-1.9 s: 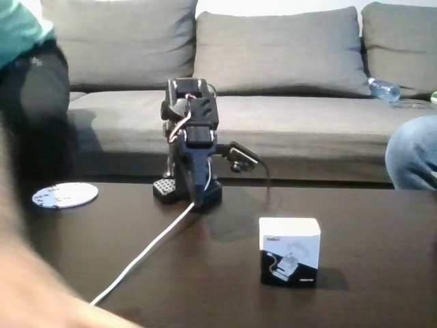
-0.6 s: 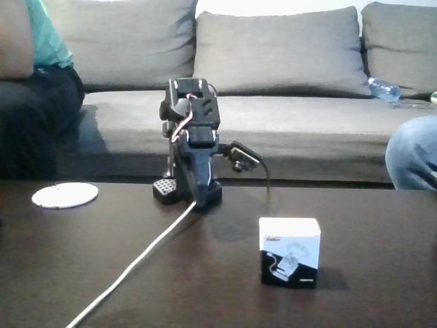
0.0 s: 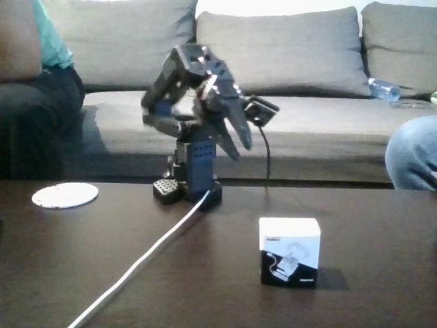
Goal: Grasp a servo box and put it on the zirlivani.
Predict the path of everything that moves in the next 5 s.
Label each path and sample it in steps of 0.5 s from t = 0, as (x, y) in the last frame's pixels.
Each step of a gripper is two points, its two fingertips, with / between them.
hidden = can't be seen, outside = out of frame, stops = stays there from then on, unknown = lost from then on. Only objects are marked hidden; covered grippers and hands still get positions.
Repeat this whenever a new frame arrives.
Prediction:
black and white servo box: (290, 251) (290, 251) (290, 251) (290, 251) (290, 251) (290, 251) (290, 251) (290, 251) (288, 248) (290, 213) (173, 136)
gripper: (240, 158)/(247, 150) (282, 171)/(294, 168) (290, 180)/(303, 177) (280, 178)/(297, 176) (277, 178)/(287, 181) (290, 195)/(299, 206) (275, 219)/(278, 238) (272, 232)/(274, 255) (275, 235)/(277, 246) (275, 220)/(277, 229) (136, 139)/(123, 136)

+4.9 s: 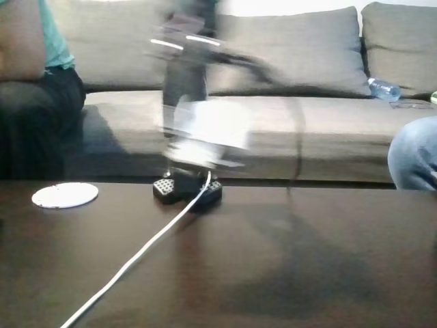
black and white servo box: (206, 137) (39, 135) (48, 146) (57, 157) (66, 168) (64, 173) (62, 177) stops
gripper: (185, 138)/(177, 134) (42, 131)/(23, 128) (63, 149)/(46, 148) (61, 149)/(45, 148) (73, 161)/(57, 161) (74, 160)/(52, 161) (74, 156)/(37, 157) (70, 130)/(31, 129) (144, 166)/(143, 166) (217, 210)/(217, 210) (205, 206)/(205, 206)

